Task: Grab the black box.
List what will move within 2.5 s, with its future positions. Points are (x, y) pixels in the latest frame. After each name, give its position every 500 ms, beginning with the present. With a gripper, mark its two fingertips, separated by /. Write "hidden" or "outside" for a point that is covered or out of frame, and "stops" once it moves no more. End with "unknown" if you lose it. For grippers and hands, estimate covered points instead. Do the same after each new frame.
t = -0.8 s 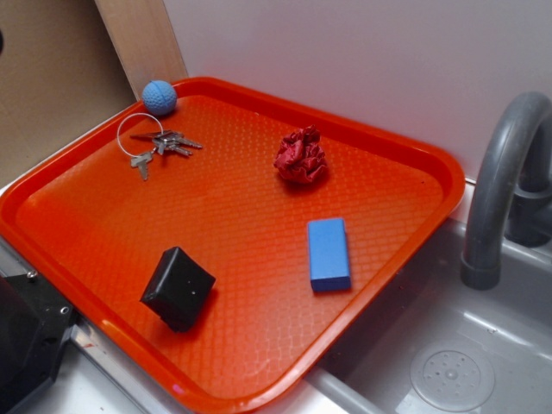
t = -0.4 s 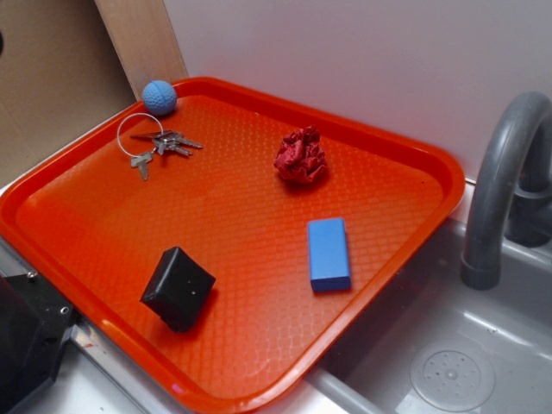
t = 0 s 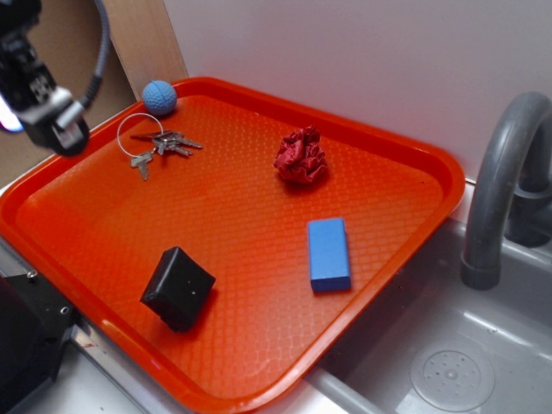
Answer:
black box: (178, 289) (178, 289) (178, 289) (173, 269) (150, 170) (83, 16)
robot's right gripper: (24, 122)/(68, 138) (104, 206)/(150, 193) (135, 277)/(184, 274) (170, 296)/(210, 304) (138, 180)/(164, 192) outside/(83, 10)

